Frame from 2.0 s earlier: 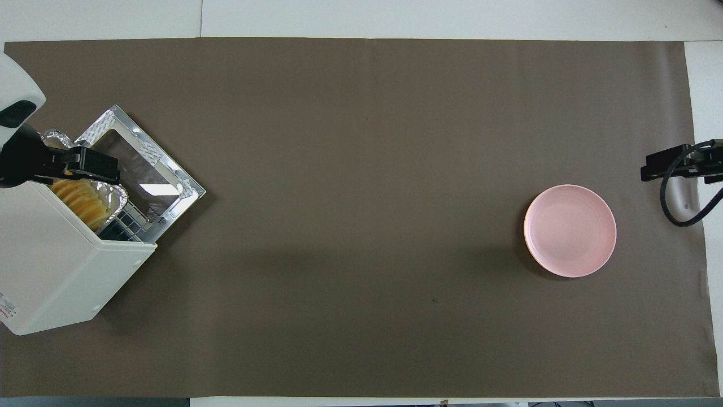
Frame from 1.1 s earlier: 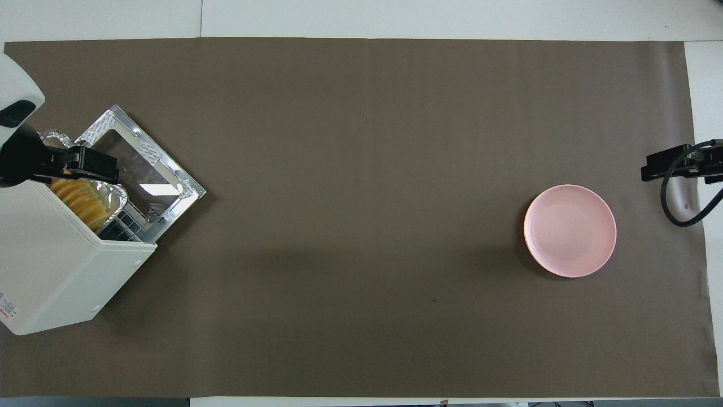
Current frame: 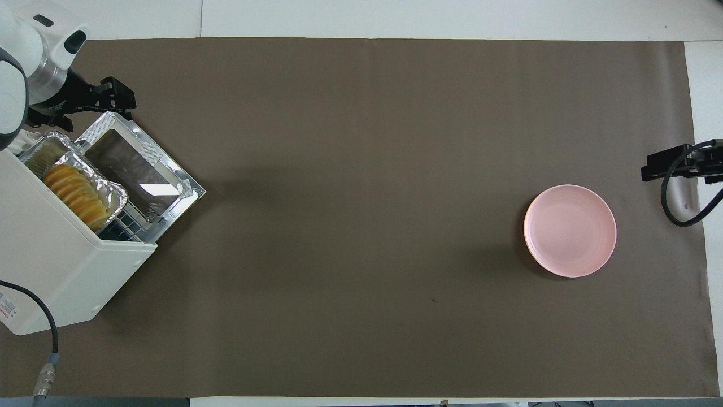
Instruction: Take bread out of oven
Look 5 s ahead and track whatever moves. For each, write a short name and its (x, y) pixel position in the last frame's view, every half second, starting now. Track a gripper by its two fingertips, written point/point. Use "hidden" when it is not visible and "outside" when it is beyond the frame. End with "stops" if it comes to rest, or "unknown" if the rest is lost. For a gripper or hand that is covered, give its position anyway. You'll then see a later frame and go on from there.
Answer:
aluminium foil tray: (72, 185) (72, 185) (72, 185) (72, 185) (72, 185) (72, 185) (72, 185) (72, 185) (71, 186) (70, 186) (90, 175)
golden ridged bread roll: (76, 196) (76, 196) (76, 196) (76, 196) (76, 196) (76, 196) (76, 196) (76, 196) (75, 197) (73, 197) (87, 186)
robot's left gripper: (124, 113)/(68, 124) (116, 122)/(65, 143) (129, 139)/(82, 159) (130, 146)/(84, 165) (128, 148)/(82, 168) (128, 153)/(83, 172) (127, 153)/(84, 174) (130, 158)/(88, 179) (125, 163)/(83, 184) (122, 165)/(85, 185) (116, 166)/(109, 170)
robot's right gripper: (707, 176)/(647, 173) (706, 179)/(646, 177) (702, 183)/(643, 180) (687, 195)/(629, 194) (682, 203)/(625, 202) stops

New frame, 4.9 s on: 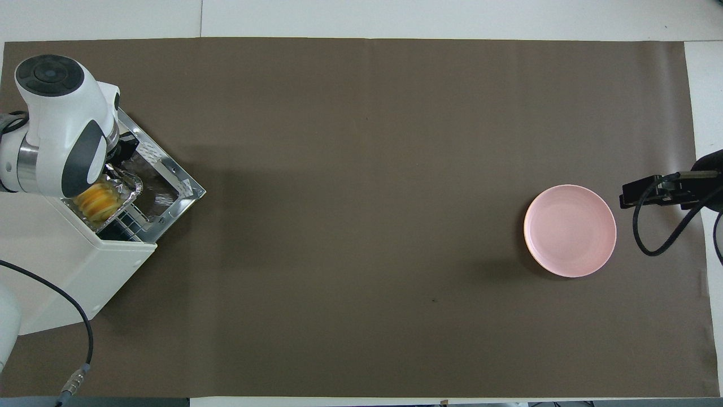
aluminium foil tray: (89, 175) (93, 173) (101, 165) (181, 157) (271, 154) (330, 155) (342, 158) (364, 186) (368, 197) (369, 202) (370, 204)
golden ridged bread roll: (87, 187) (89, 184) (98, 175) (179, 166) (269, 162) (328, 160) (341, 163) (362, 191) (366, 204) (368, 209) (368, 210)
robot's left gripper: (114, 167)/(106, 171) (119, 166)/(114, 169) (127, 152)/(126, 152) (212, 143)/(211, 143) (295, 143)/(295, 144) (358, 154)/(357, 155) (372, 159)/(372, 159) (392, 196)/(391, 196) (394, 204)/(393, 204) (397, 210)/(396, 210) (407, 206)/(388, 207)
robot's right gripper: (682, 202)/(625, 201) (682, 202)/(625, 201) (682, 202)/(625, 201) (682, 202)/(625, 201) (683, 204)/(626, 202) (683, 197)/(627, 195) (688, 189)/(632, 187) (693, 174)/(638, 170) (688, 173)/(633, 170) (686, 172)/(632, 169) (679, 169)/(626, 166)

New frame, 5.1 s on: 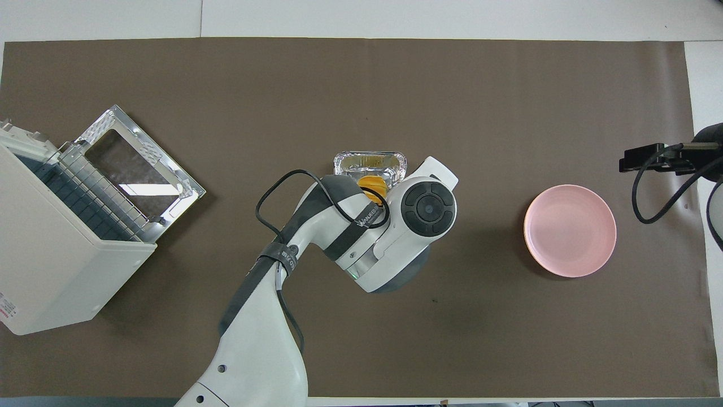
aluminium foil tray: (371, 205) (371, 205) (371, 205) (371, 205) (371, 205) (371, 205) (371, 204) (389, 192) (474, 160) (521, 146) (561, 136)
golden ridged bread roll: (368, 210) (368, 210) (368, 210) (368, 210) (368, 210) (368, 210) (369, 209) (387, 198) (467, 169) (513, 156) (553, 146)
robot's left gripper: (408, 205)/(386, 207) (394, 171)/(352, 179) (304, 140)/(254, 154) (148, 160)/(88, 168) (95, 193)/(33, 199) (106, 203)/(45, 205) (110, 202)/(50, 203) (119, 200)/(58, 200) stops
robot's right gripper: (677, 168)/(624, 165) (628, 159)/(575, 159) (543, 163)/(493, 165) (471, 173)/(424, 170) (433, 191)/(392, 187) (422, 202)/(387, 198) (413, 202)/(394, 199) (408, 189)/(407, 189) (494, 152)/(493, 152) (584, 136)/(583, 136) (587, 128)/(587, 128)

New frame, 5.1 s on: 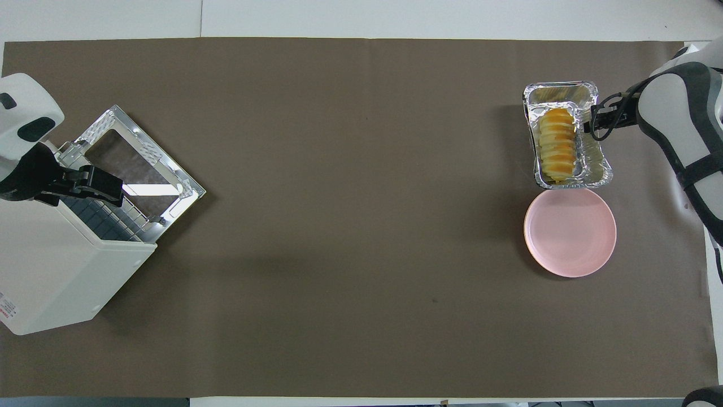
golden ridged bread roll: (557, 145) (561, 145) (557, 153) (557, 154) (557, 154) (557, 154) (556, 154) (554, 151) (563, 145) (589, 173) (583, 218)
robot's left gripper: (115, 198)/(54, 198) (114, 198)/(53, 198) (109, 198)/(46, 198) (108, 198)/(46, 198) (108, 198)/(46, 198) (108, 198)/(46, 198) (108, 198)/(46, 198) (108, 195)/(46, 195) (107, 185)/(45, 185) stops
robot's right gripper: (588, 127)/(587, 127) (592, 126)/(591, 126) (587, 138)/(587, 138) (595, 132)/(587, 133) (604, 116)/(568, 116) (576, 123)/(540, 121) (573, 134)/(538, 133) (560, 136)/(548, 137) (568, 129)/(566, 129) (593, 153)/(591, 153) (587, 202)/(585, 202)

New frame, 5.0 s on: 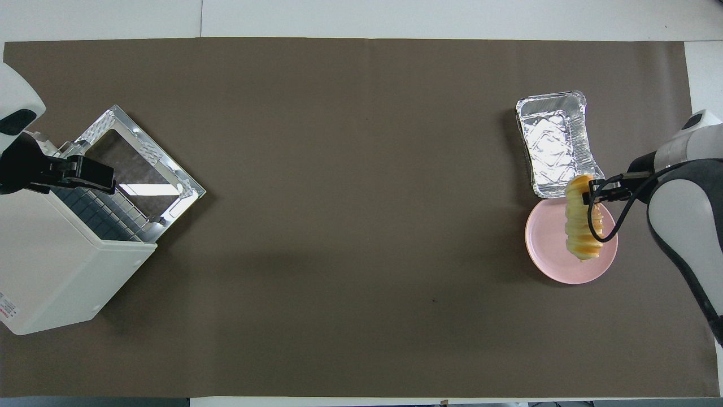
golden ridged bread roll: (583, 217) (589, 238) (588, 249) (583, 252) (578, 247) (572, 242) stops
robot's right gripper: (588, 200)/(586, 200) (590, 229)/(587, 229) (591, 234)/(589, 234) (586, 237)/(584, 238) (581, 232)/(579, 232) (574, 227)/(569, 228) (592, 220)/(557, 225) (618, 205)/(576, 210) (652, 206)/(603, 211) (684, 186)/(630, 189) (703, 172)/(646, 173)

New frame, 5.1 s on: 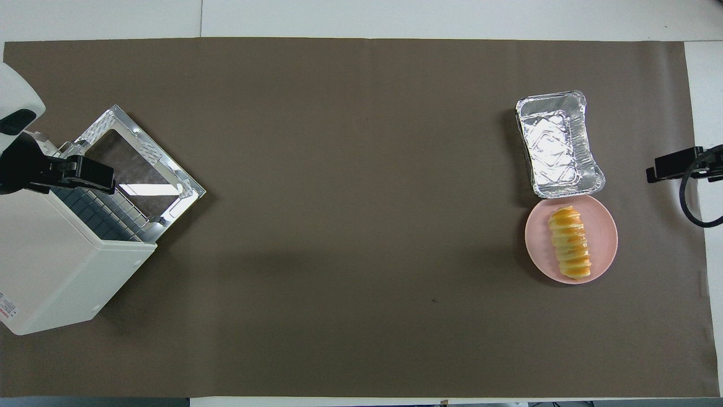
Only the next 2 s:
robot's right gripper: (709, 174)/(652, 175) (717, 176)/(660, 176) outside/(674, 176) outside/(665, 176) (718, 174)/(659, 176)

